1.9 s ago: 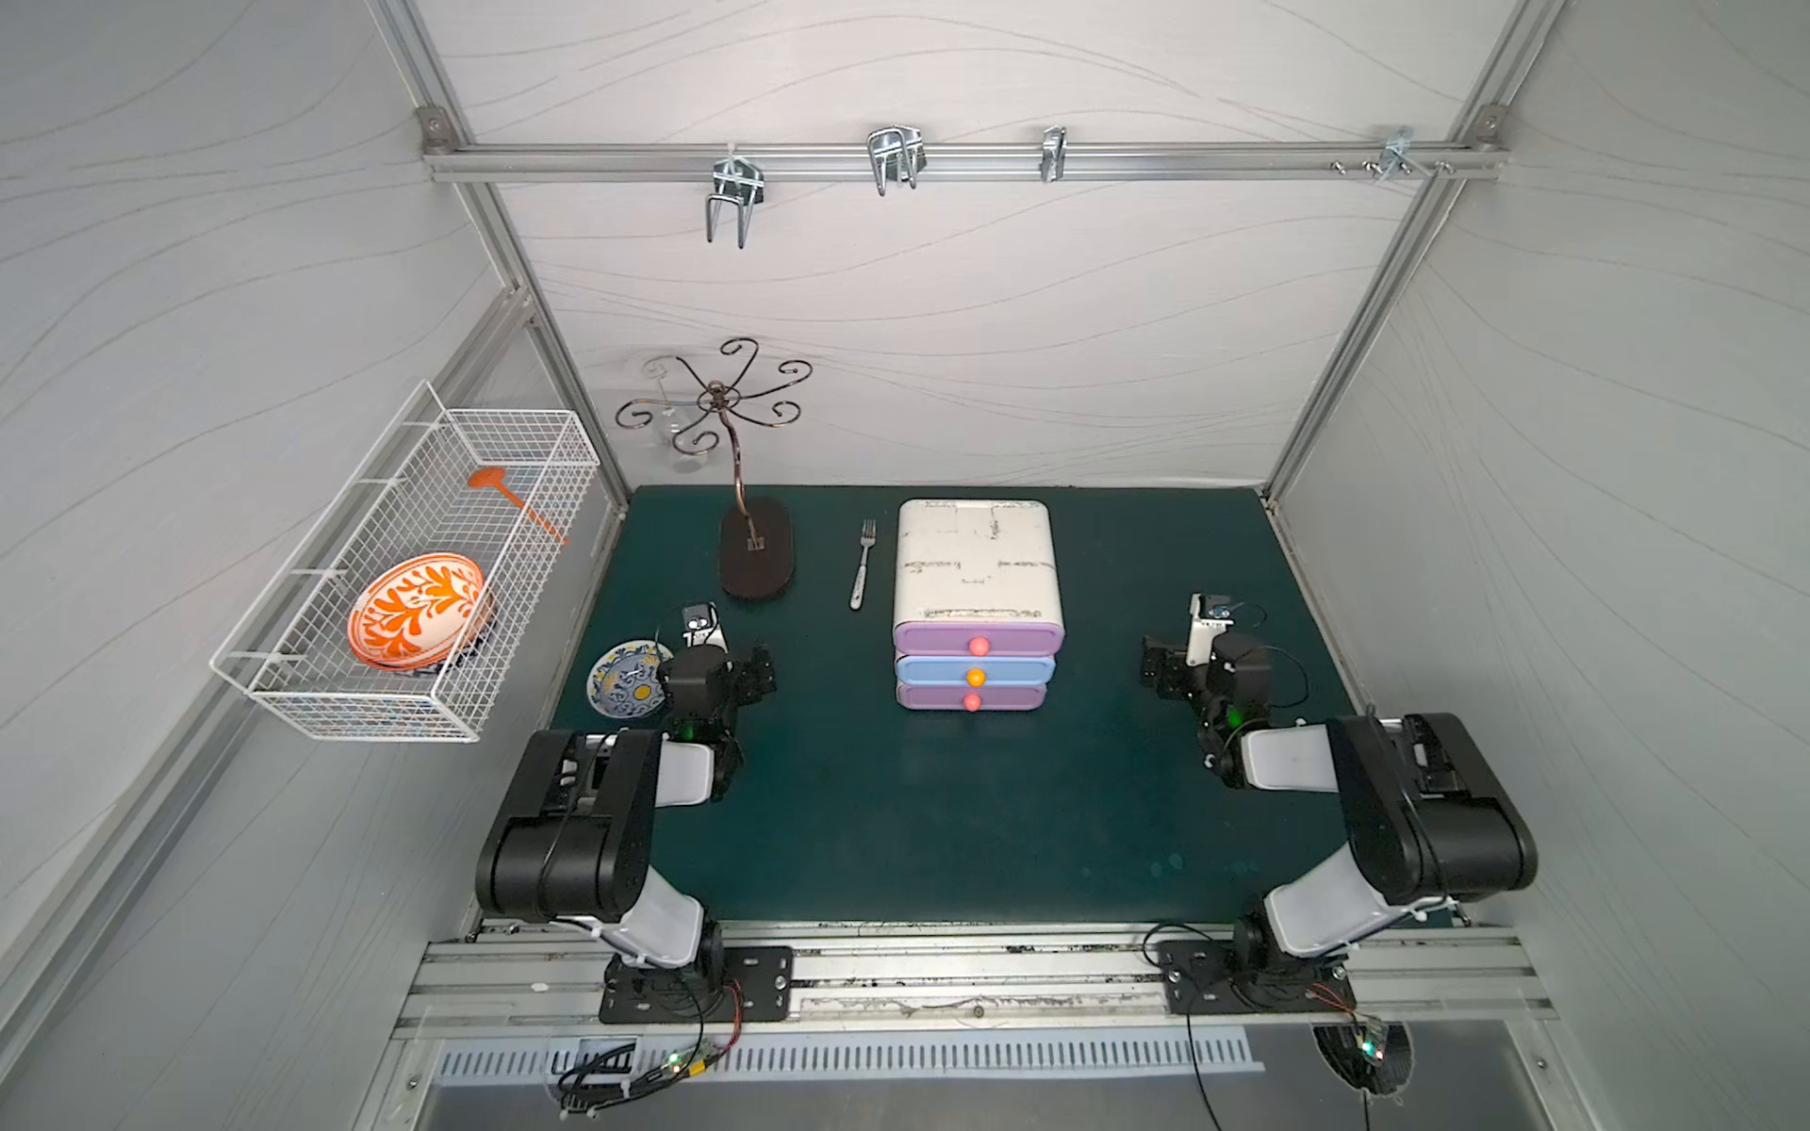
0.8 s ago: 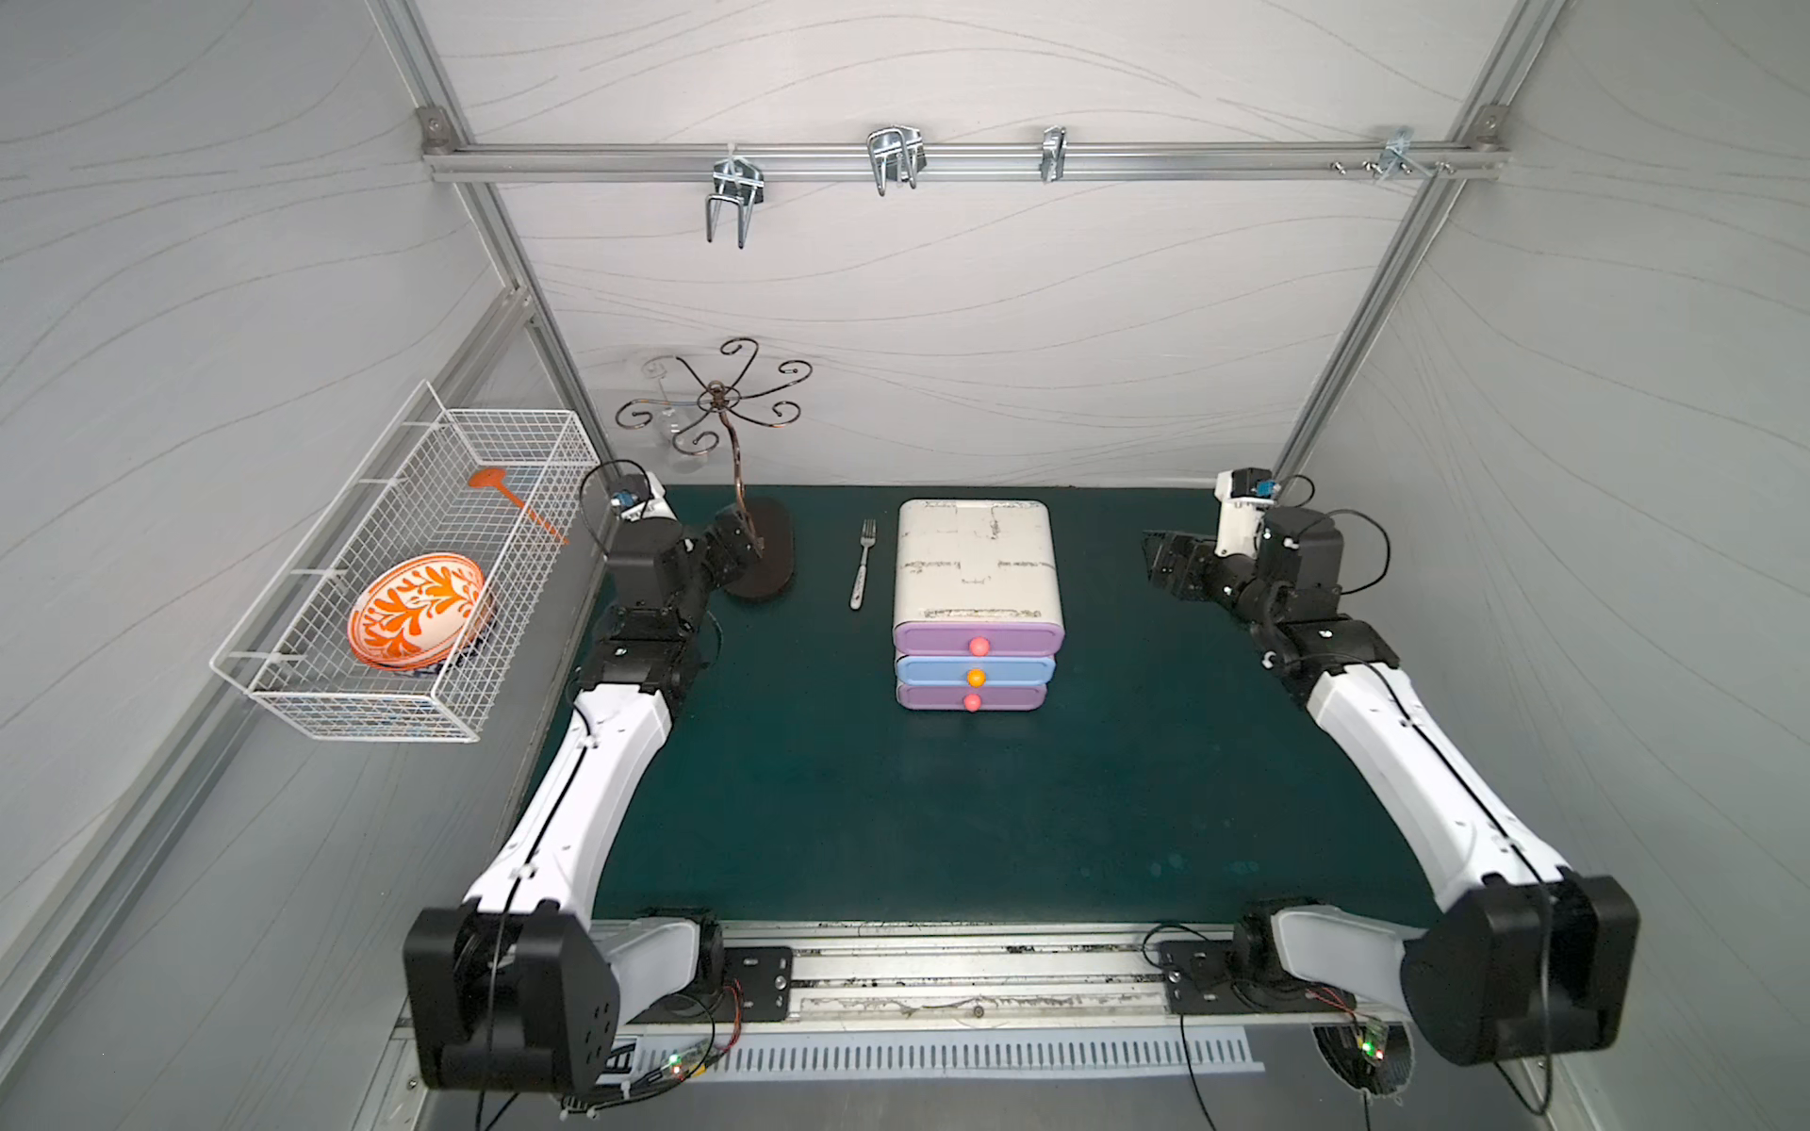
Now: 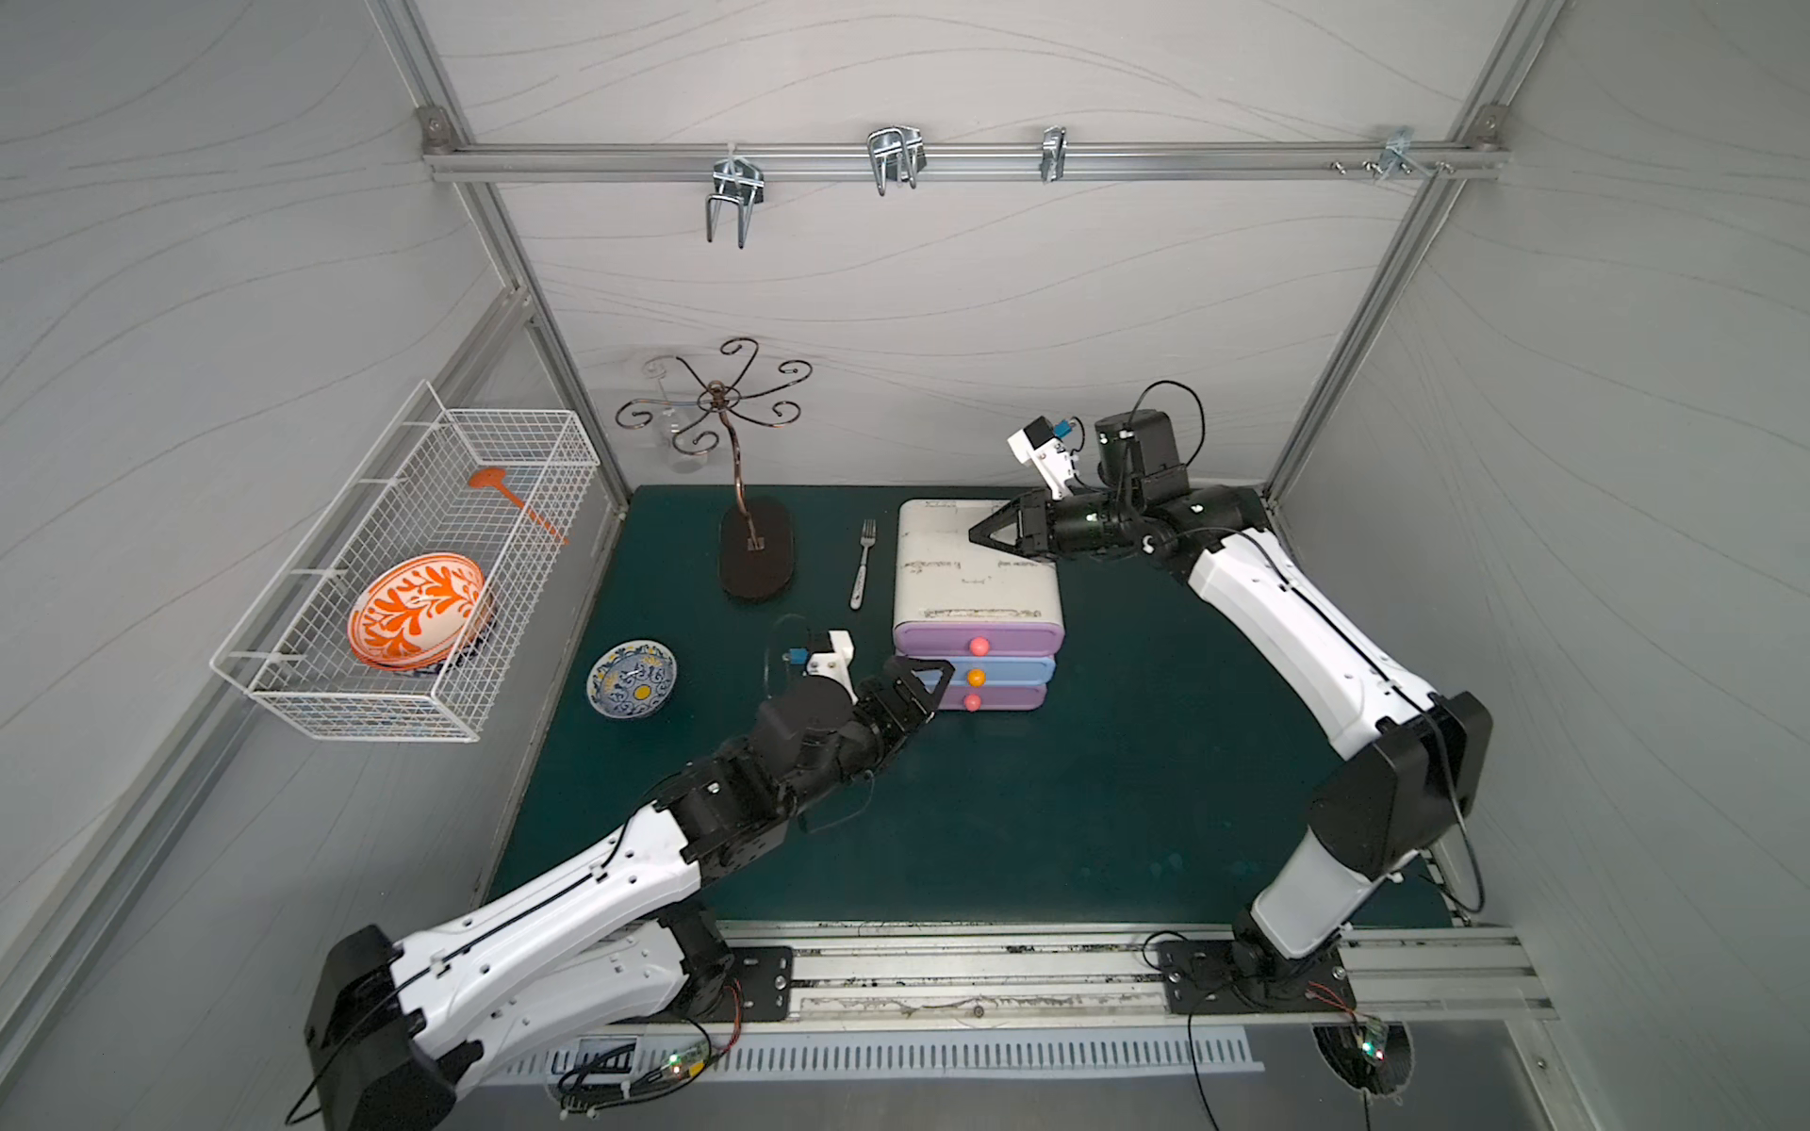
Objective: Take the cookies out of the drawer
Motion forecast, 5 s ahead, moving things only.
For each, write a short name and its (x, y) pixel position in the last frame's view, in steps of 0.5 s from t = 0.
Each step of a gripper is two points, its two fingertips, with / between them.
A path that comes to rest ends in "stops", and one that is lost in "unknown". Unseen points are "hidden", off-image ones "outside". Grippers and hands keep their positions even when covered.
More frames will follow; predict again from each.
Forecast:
purple drawer with pink knob: (978, 585) (978, 585) (978, 585) (978, 585) (978, 585) (982, 633) (987, 681) stops
robot's left gripper: (915, 706)/(946, 663) (957, 688)/(986, 657) (972, 653)/(995, 632) (979, 646)/(995, 633) (984, 649)/(996, 640) (987, 709)/(999, 702) (995, 759)/(1008, 751) (977, 769)/(989, 762) (983, 764)/(997, 758) (984, 754)/(1003, 745) (956, 775)/(1000, 752)
robot's right gripper: (970, 536)/(976, 538) (977, 559)/(981, 561) (980, 568)/(983, 569) (986, 568)/(989, 569) (988, 569)/(991, 569) (989, 569)/(991, 570) (986, 572)/(988, 573) stops

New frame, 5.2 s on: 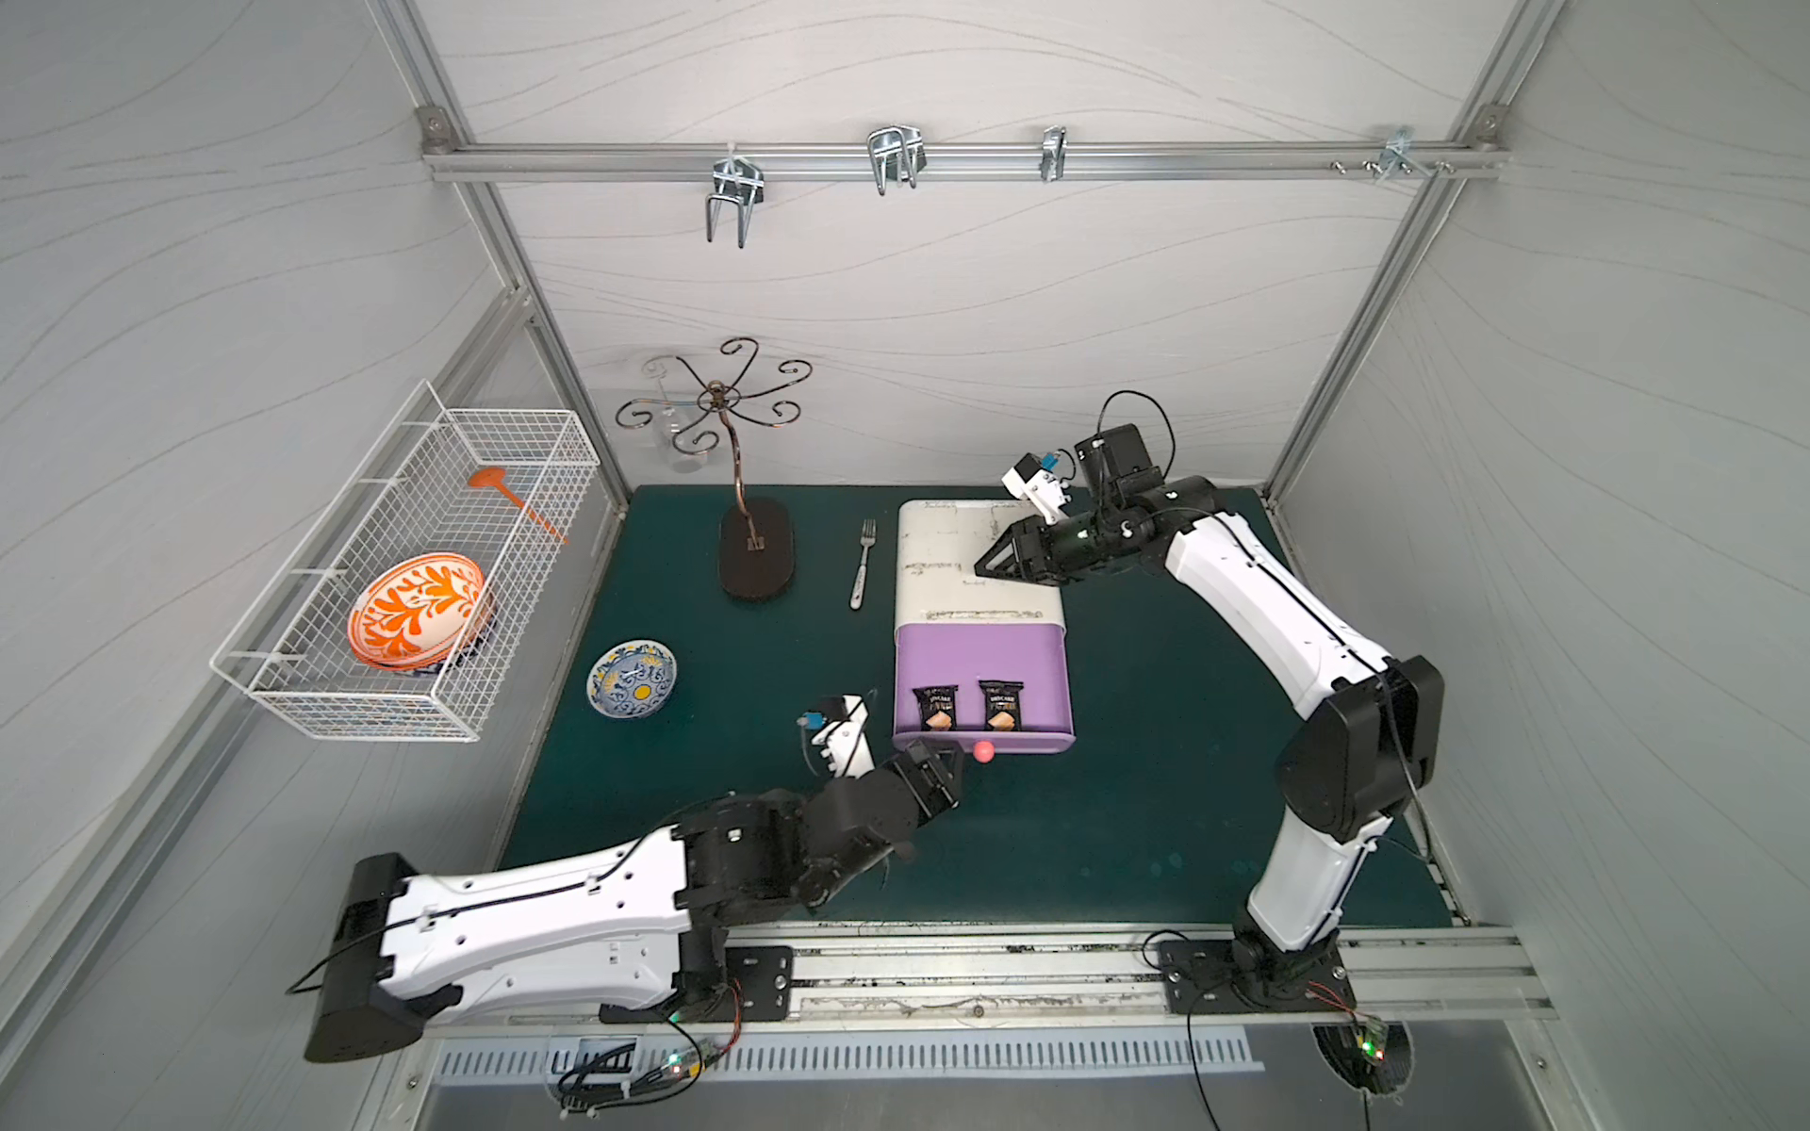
robot's left gripper: (912, 780)/(961, 749) (785, 715)/(835, 675) (865, 684)/(910, 668) (874, 714)/(916, 690) (894, 694)/(924, 668) (907, 668)/(925, 651) stops
robot's right gripper: (978, 570)/(997, 574) (998, 552)/(1026, 562) (999, 631)/(1037, 640) (1001, 628)/(1040, 637) (1000, 626)/(1038, 635) (997, 628)/(1035, 637) (1007, 657)/(1046, 666) (987, 690)/(1037, 692) (986, 688)/(1040, 684) (976, 692)/(1032, 682) (981, 708)/(1041, 697)

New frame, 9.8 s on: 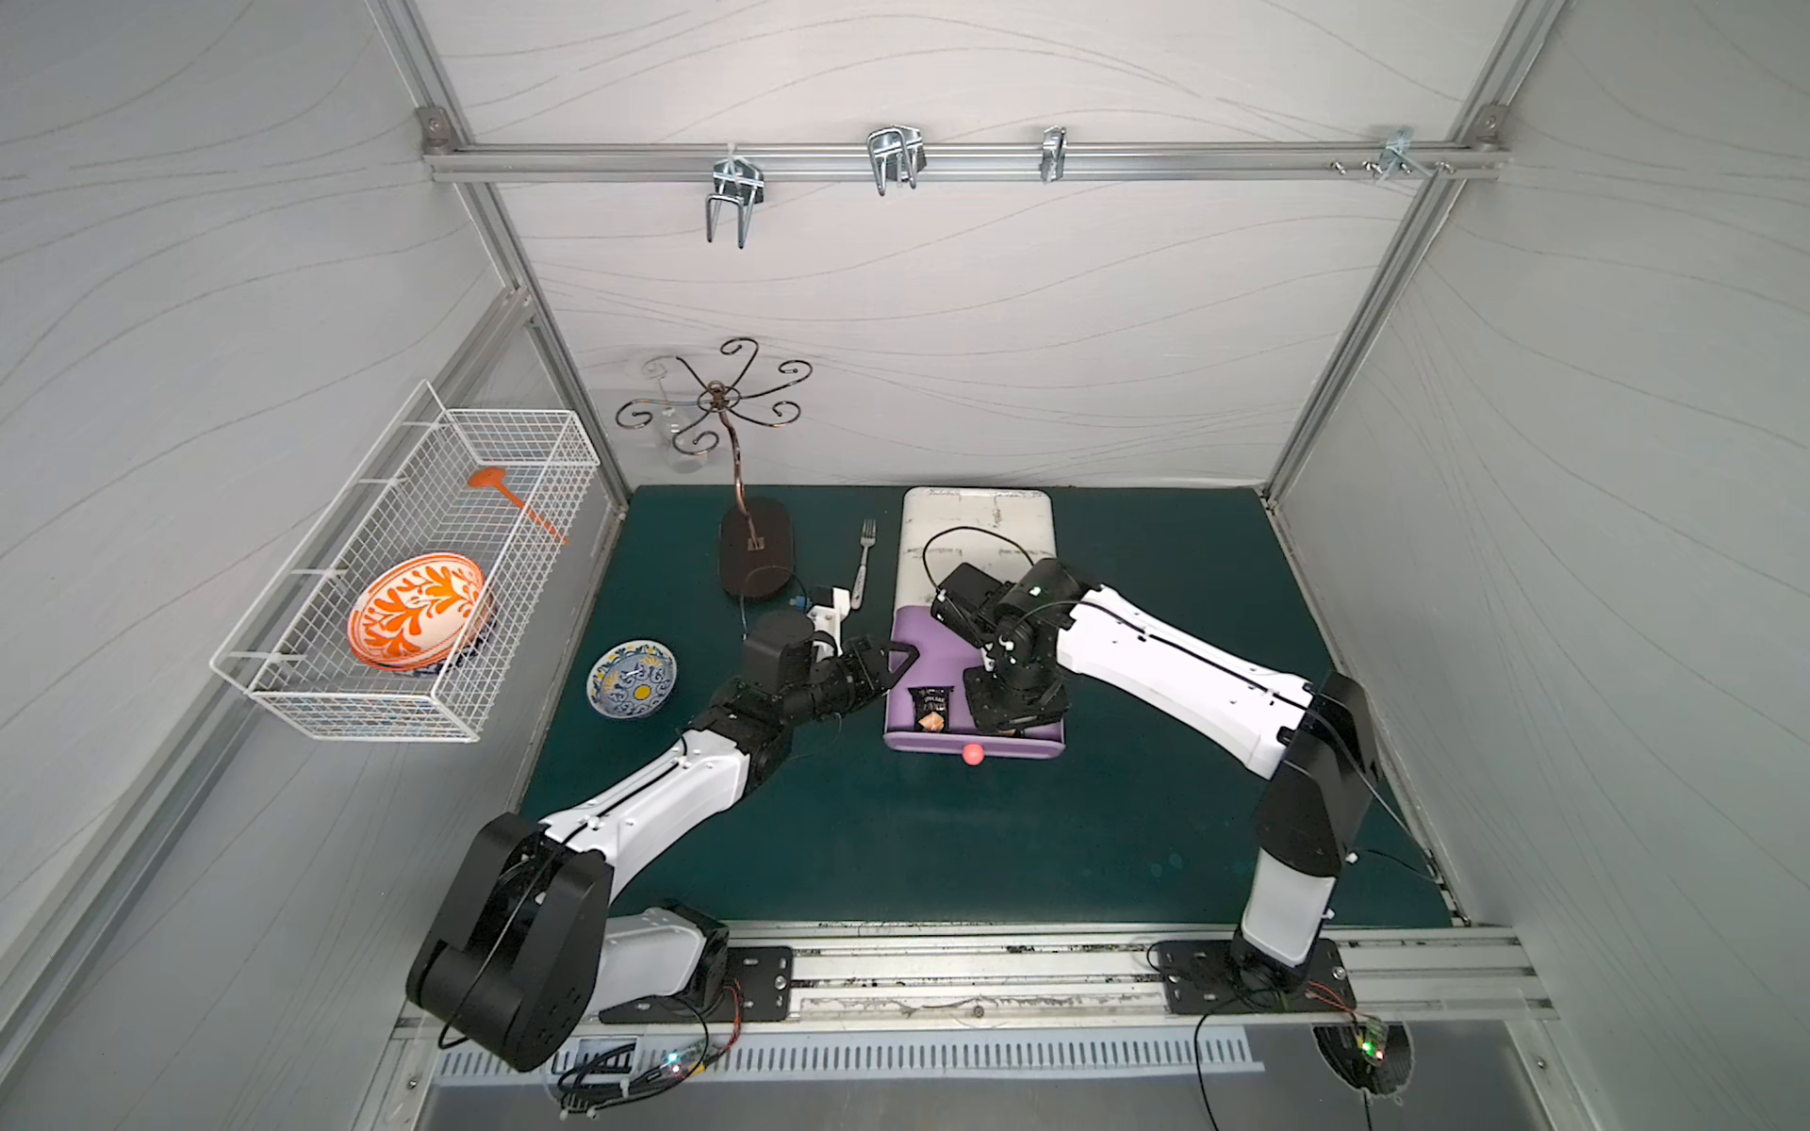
black cookie packet: (995, 710) (1062, 663) (1104, 706) (1114, 746) stops
robot's right gripper: (988, 728)/(1024, 722) (1000, 671)/(1030, 669) (1116, 662)/(1160, 672) (1063, 642)/(1105, 663) (1043, 637)/(1074, 656) (971, 671)/(1019, 671) (938, 699)/(996, 696) (920, 710)/(977, 703) (912, 717)/(969, 707) (926, 711)/(957, 704) (955, 652)/(983, 648)

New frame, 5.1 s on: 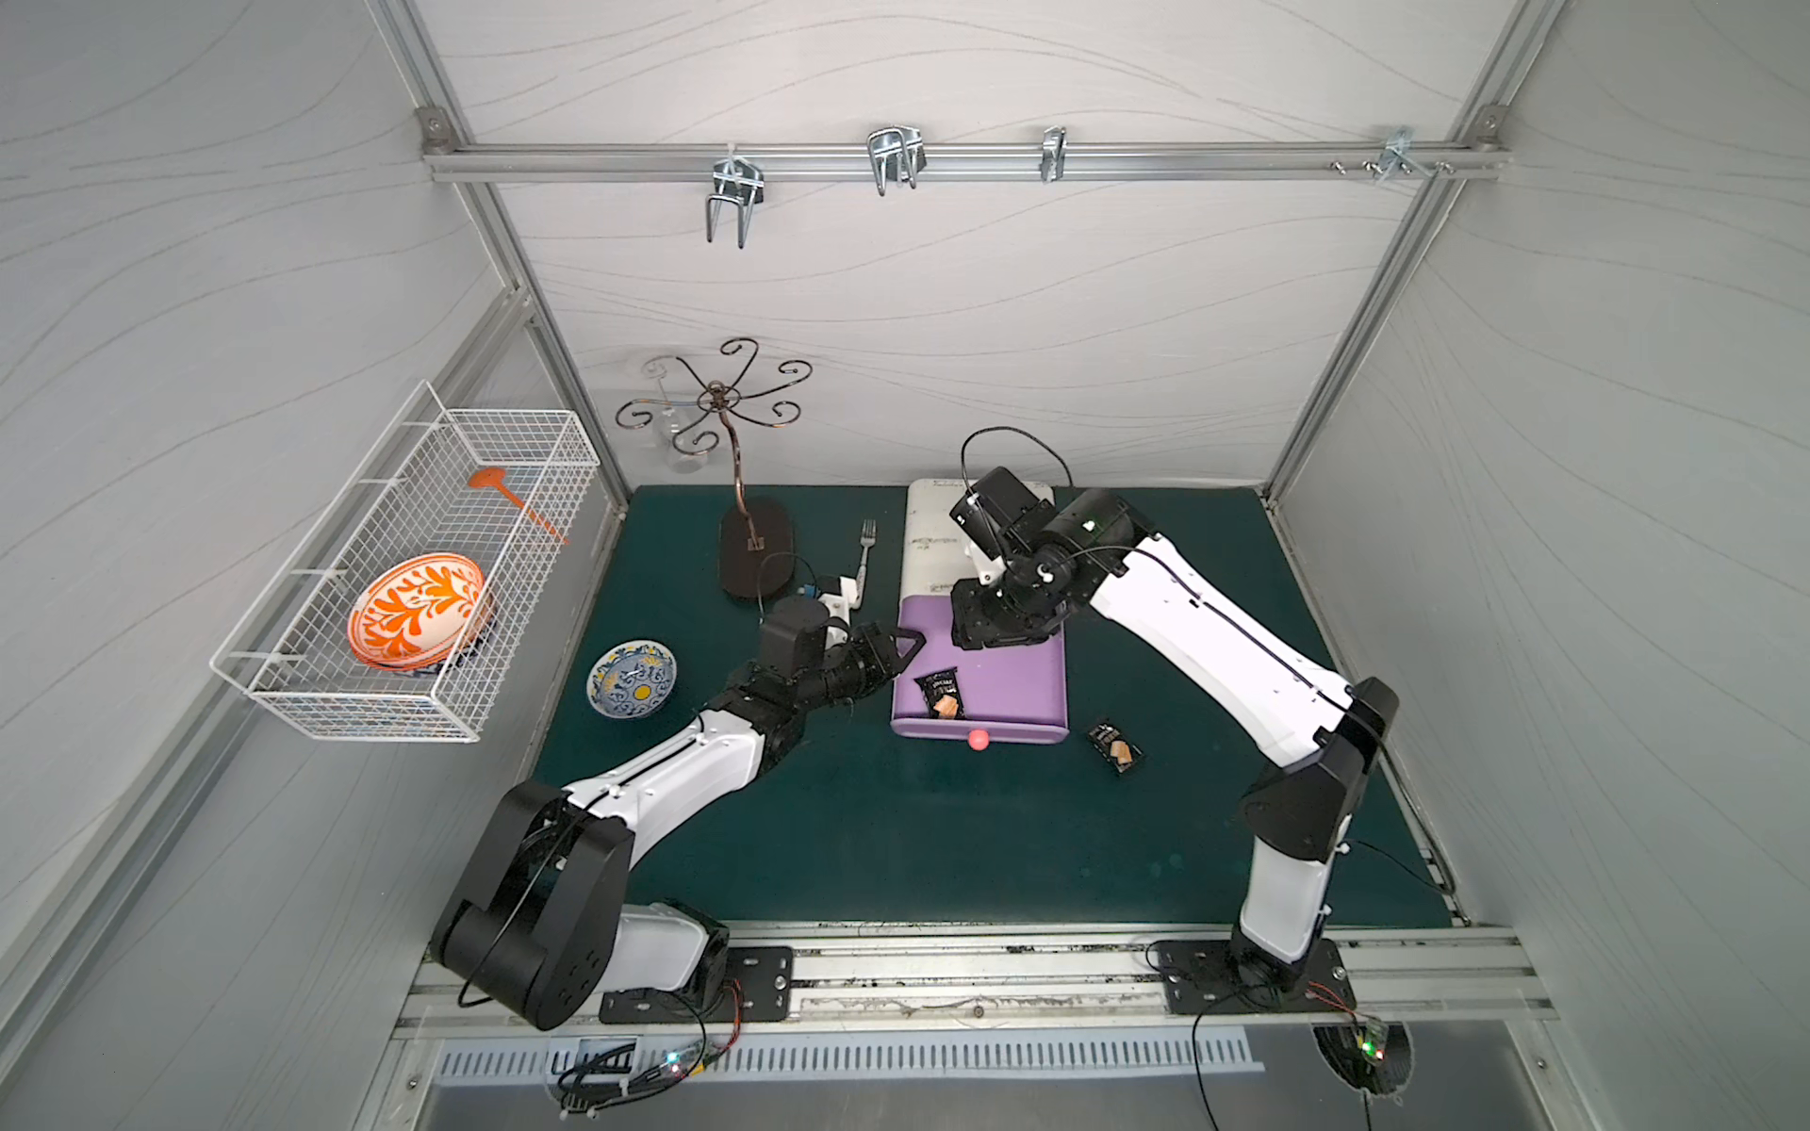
black cookie packet: (942, 693) (943, 694) (944, 695) (951, 685) (983, 661) (1083, 608) (1135, 641) (1152, 675) (1154, 681) (1154, 681) hidden
robot's right gripper: (953, 642)/(989, 639) (916, 710)/(969, 696) (918, 715)/(972, 697) (933, 697)/(961, 687) (958, 653)/(981, 648) (1075, 594)/(1096, 597) (1138, 621)/(1157, 629) (1124, 606)/(1170, 630) (1056, 566)/(1089, 581) (1029, 541)/(1036, 546) (1023, 738)/(1027, 738)

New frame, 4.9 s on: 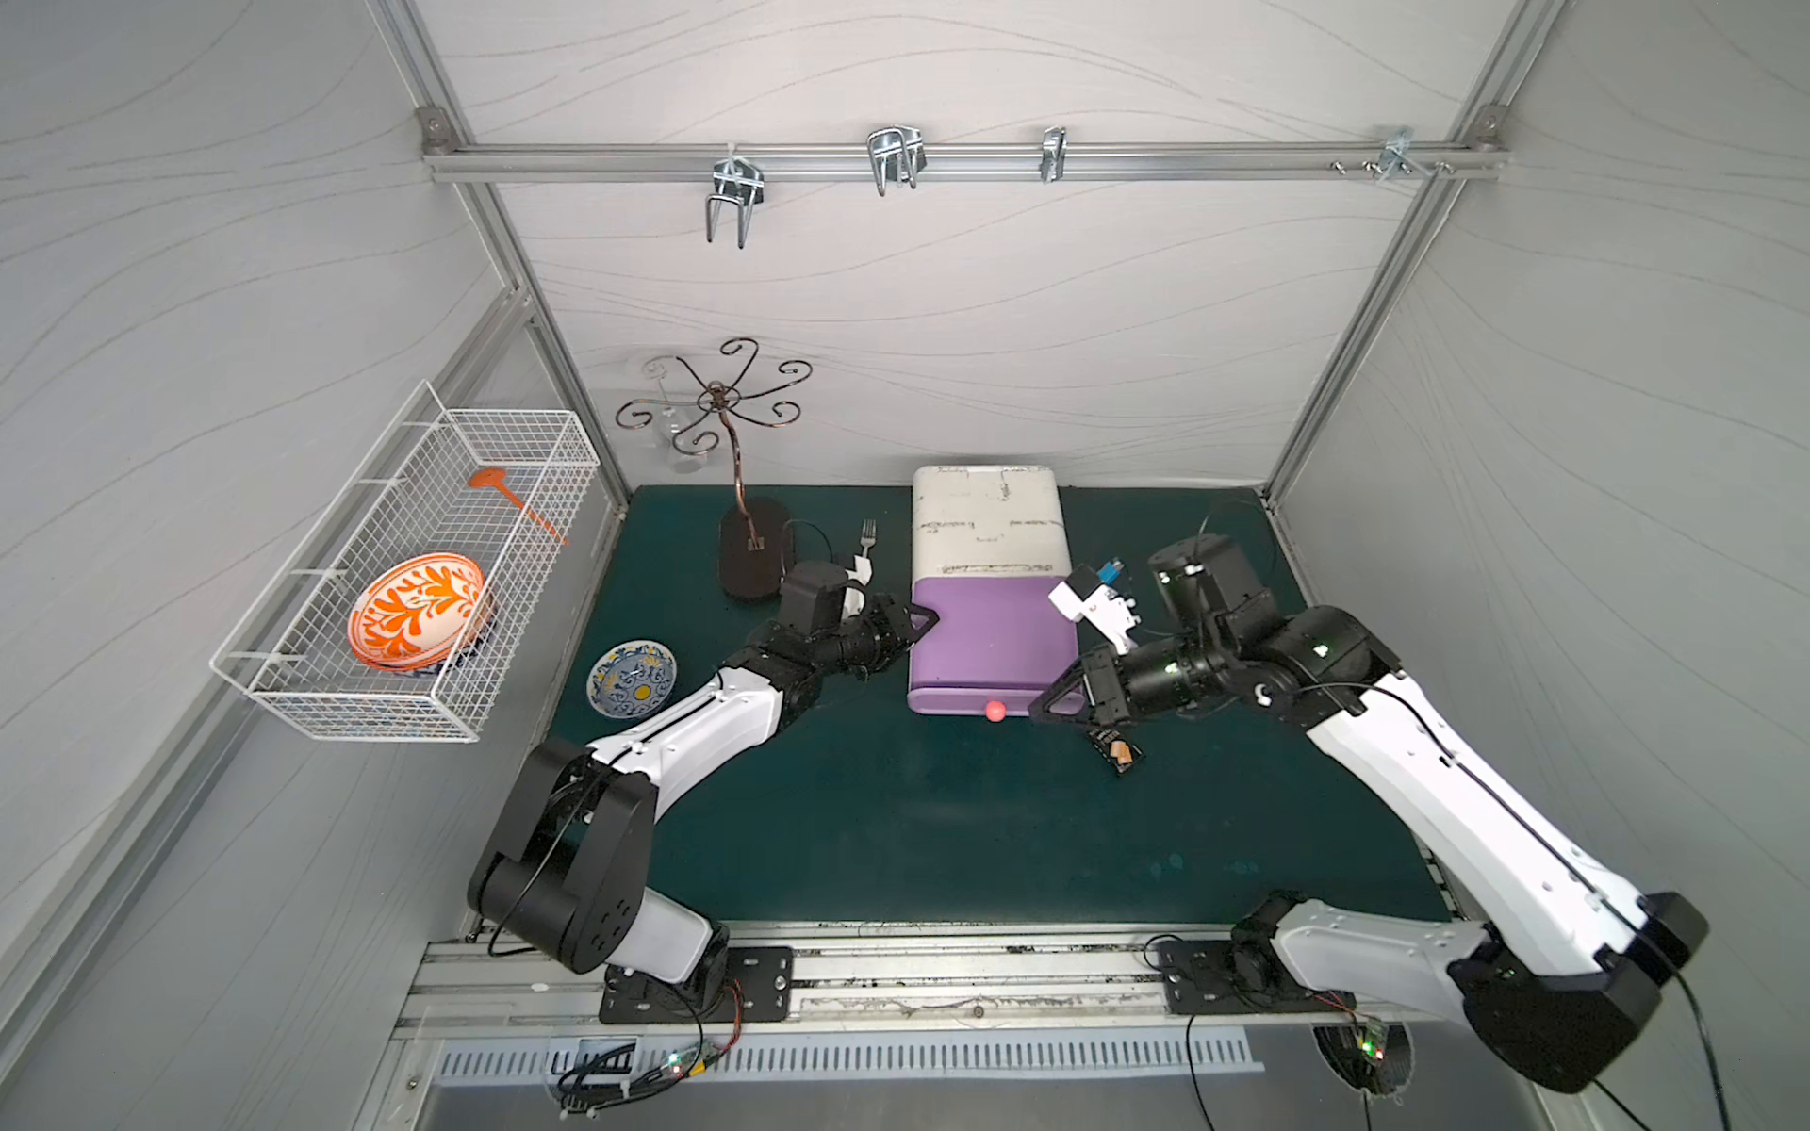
purple drawer with pink knob: (993, 645) (994, 642) (998, 631) (994, 620) (991, 609) (986, 580) (982, 545) stops
robot's left gripper: (922, 630)/(936, 615) (923, 630)/(936, 615) (922, 631)/(947, 603) (889, 669)/(924, 640) (923, 507)/(964, 487) (942, 520)/(983, 504) (949, 525)/(987, 511) (954, 529)/(992, 514) (925, 513)/(965, 482) (925, 642)/(961, 609) (977, 662)/(998, 641)
robot's right gripper: (1030, 709)/(1034, 709) (1030, 744)/(1035, 744) (1016, 702)/(1021, 703) (1007, 685)/(1013, 686) (1005, 673)/(1010, 674) (1002, 645)/(1009, 646) (987, 608)/(994, 610) (990, 591)/(1000, 593) (1056, 507)/(1081, 522) (1030, 491)/(1041, 506) (1032, 492)/(1039, 505)

